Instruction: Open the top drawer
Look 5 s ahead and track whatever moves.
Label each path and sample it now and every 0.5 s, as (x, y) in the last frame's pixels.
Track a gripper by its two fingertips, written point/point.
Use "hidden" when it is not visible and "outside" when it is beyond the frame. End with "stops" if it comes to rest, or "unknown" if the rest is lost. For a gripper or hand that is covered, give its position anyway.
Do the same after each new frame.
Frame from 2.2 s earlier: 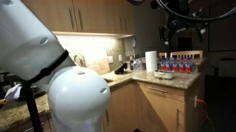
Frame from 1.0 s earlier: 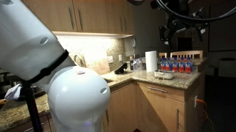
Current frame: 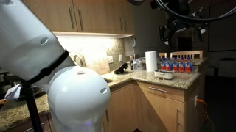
gripper: (201, 42)/(174, 50) (200, 43)/(173, 50) (194, 48)/(171, 54) (181, 58)/(163, 61) (174, 68)/(160, 70) (156, 73)/(145, 73) (144, 80)/(135, 80) (144, 80)/(134, 80) (142, 82)/(133, 84) (138, 83)/(129, 86) (136, 89)/(127, 92)

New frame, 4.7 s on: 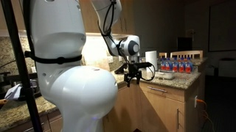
gripper: (138, 84)/(129, 87) (136, 90)/(127, 93) (138, 87)/(130, 92) (143, 84)/(135, 90) (157, 96)/(149, 100) (156, 95)/(148, 100) (157, 96)/(149, 101) (152, 96)/(148, 104) (152, 82)/(150, 91) stops

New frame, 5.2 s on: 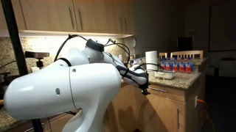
gripper: (150, 85)/(150, 93) (153, 90)/(154, 98) (150, 87)/(150, 95) (154, 86)/(154, 94) (158, 89)/(157, 97) (158, 89)/(158, 96) (158, 89)/(158, 91) (158, 89)/(158, 90) (158, 89)/(158, 90) (157, 89)/(157, 90) (155, 88)/(155, 90)

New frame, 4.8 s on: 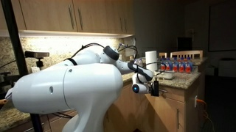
wooden drawer with metal handle: (162, 91) (161, 91) (161, 92) (160, 93) (159, 94) (158, 95) stops
gripper: (157, 88)/(157, 90) (155, 88)/(155, 90) (154, 89)/(154, 90) (152, 89)/(152, 91) (148, 92)/(148, 93) (143, 93)/(142, 96) (130, 95)/(129, 102) (128, 91)/(127, 100) (133, 91)/(130, 99) (130, 97)/(127, 104) (124, 101)/(120, 109)

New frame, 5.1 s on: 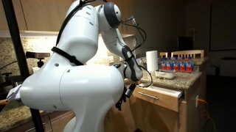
gripper: (124, 102)/(120, 110) (124, 102)/(120, 110) (125, 93)/(120, 101) (126, 81)/(119, 87) (133, 70)/(124, 75) (133, 70)/(125, 75) (142, 67)/(133, 71) (150, 74)/(140, 75) (153, 77)/(144, 77) (155, 86)/(146, 85) (155, 86)/(146, 85)

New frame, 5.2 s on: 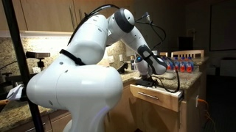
wooden drawer with metal handle: (157, 95) (157, 95) (157, 96) (155, 97) (153, 99) stops
gripper: (155, 87)/(146, 86) (159, 90)/(149, 88) (156, 91)/(147, 88) (153, 93)/(144, 90) (148, 96)/(138, 93) (151, 94)/(142, 92) (156, 73)/(145, 73) (149, 79)/(138, 78) (150, 93)/(138, 89) (155, 102)/(143, 98) (156, 102)/(143, 98)

